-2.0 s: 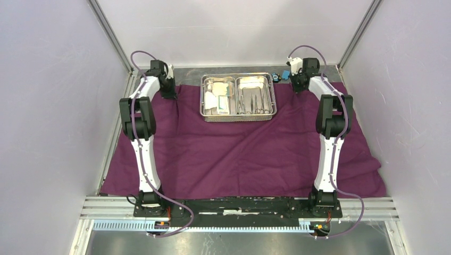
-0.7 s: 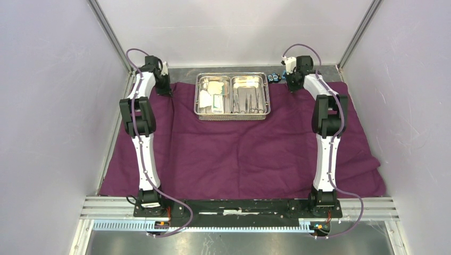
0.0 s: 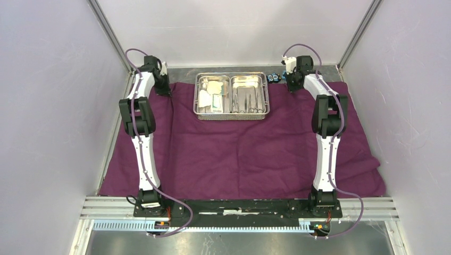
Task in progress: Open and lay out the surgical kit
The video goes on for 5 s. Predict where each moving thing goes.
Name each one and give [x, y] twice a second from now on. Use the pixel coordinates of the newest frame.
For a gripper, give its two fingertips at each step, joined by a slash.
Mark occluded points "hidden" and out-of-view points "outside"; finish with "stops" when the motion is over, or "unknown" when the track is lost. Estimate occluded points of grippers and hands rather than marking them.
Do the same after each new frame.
robot's left gripper: [170, 96]/[170, 96] [169, 95]/[169, 95] [169, 95]/[169, 95] [169, 94]/[169, 94] [169, 93]/[169, 93] [169, 93]/[169, 93] [169, 93]/[169, 93] [137, 99]/[151, 98] [138, 115]/[156, 117] [136, 148]/[152, 154] [125, 162]/[141, 168]
robot's right gripper: [290, 89]/[290, 89] [290, 89]/[290, 89] [290, 88]/[290, 88] [290, 88]/[290, 88] [290, 88]/[290, 88] [289, 88]/[289, 88] [290, 87]/[290, 87] [310, 94]/[323, 89] [308, 123]/[322, 113] [319, 161]/[330, 148] [337, 176]/[348, 162]

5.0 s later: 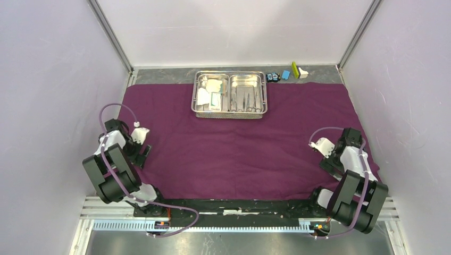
robot's left gripper: [125, 162]/[141, 168] [121, 165]/[137, 172] [120, 152]/[137, 159] [131, 147]/[148, 152] [130, 150]/[146, 155] [123, 151]/[140, 156] [145, 106]/[161, 108] [147, 105]/[162, 103] [138, 102]/[153, 98] [130, 105]/[145, 101] [142, 99]/[158, 96]
robot's right gripper: [338, 177]/[349, 163] [344, 189]/[355, 174] [349, 176]/[362, 161] [339, 182]/[352, 169] [366, 196]/[382, 183] [377, 205]/[396, 195] [337, 135]/[353, 124] [320, 109]/[337, 103] [320, 107]/[337, 101] [320, 108]/[337, 101] [298, 106]/[313, 98]

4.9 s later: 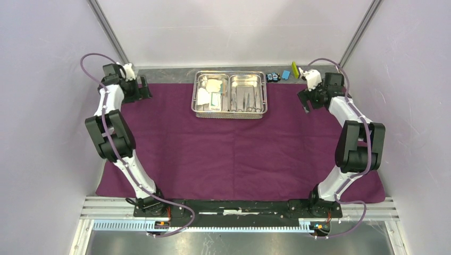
metal instrument tray: [229, 94] [229, 94] [229, 94] [231, 94] [236, 97] [253, 99] [269, 99] stops
clear bag of cream gloves: [214, 86] [214, 86] [214, 86] [216, 86] [221, 88] [236, 90] [250, 91] stops
white gauze pad: [203, 97] [203, 97] [203, 97] [205, 97] [209, 99] [226, 102] [241, 103] stops
green and white packet: [216, 101] [216, 101] [216, 101] [217, 101] [222, 103] [237, 106] [253, 106] stops
robot's left gripper: [136, 100]/[152, 97] [180, 88]/[192, 86] [194, 94]/[204, 91] [197, 94]/[202, 92] [203, 95]/[205, 94] [218, 100]/[221, 99] [234, 100]/[237, 99] [210, 95]/[223, 95] [165, 98]/[178, 94] [156, 100]/[170, 94] [155, 104]/[168, 98]
robot's right gripper: [303, 107]/[317, 98] [270, 94]/[281, 87] [260, 94]/[267, 92] [262, 92]/[266, 92] [268, 96]/[272, 95] [285, 96]/[288, 95] [302, 96]/[305, 96] [310, 88]/[325, 84] [317, 137]/[331, 128] [326, 160]/[338, 149] [330, 166]/[343, 155]

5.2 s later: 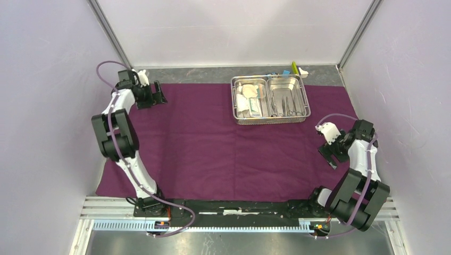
robot's left gripper: [152, 106]/[167, 102] [144, 140]/[160, 144] [123, 165]/[140, 168] [111, 177]/[127, 176] [106, 164]/[124, 163] [116, 143]/[132, 142] [113, 143]/[130, 142] [105, 142]/[124, 141] [113, 124]/[132, 124] [167, 103]/[183, 108] [181, 104]/[195, 108]
robot's right gripper: [328, 163]/[342, 151] [327, 179]/[339, 166] [333, 184]/[343, 169] [331, 180]/[342, 165] [333, 174]/[345, 160] [346, 153]/[363, 144] [360, 163]/[378, 155] [367, 181]/[385, 172] [350, 148]/[368, 137] [291, 106]/[303, 95] [252, 93]/[260, 79]

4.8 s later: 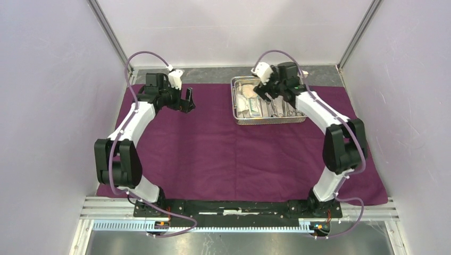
clear bag of cream gloves: [252, 91] [252, 91] [252, 91] [252, 91] [258, 77] [281, 107] [308, 146] [324, 163] [330, 162] stops
robot's right gripper: [261, 95]/[271, 82] [247, 93]/[254, 80] [250, 96]/[255, 86] [255, 92]/[255, 92] [257, 80]/[257, 80] [277, 94]/[277, 94] [311, 153]/[311, 153] [321, 161]/[321, 161] [322, 169]/[326, 162] [313, 132]/[325, 117] [266, 98]/[276, 85]

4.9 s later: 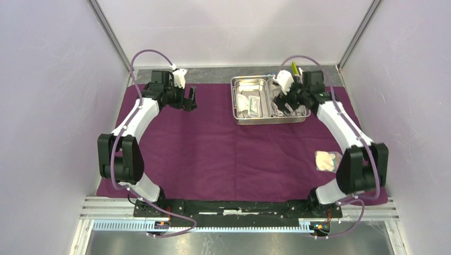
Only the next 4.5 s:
white gauze pad: [242, 104] [242, 104] [242, 104] [242, 104] [243, 104] [243, 103] [240, 88] [266, 107] [299, 144] [307, 161]
robot's right gripper: [278, 108]/[288, 94] [250, 96]/[259, 83] [244, 102]/[251, 90] [242, 109]/[247, 96] [241, 108]/[243, 99] [241, 104]/[242, 102] [241, 88]/[241, 88] [264, 107]/[264, 107] [303, 144]/[303, 144] [307, 162]/[307, 162]

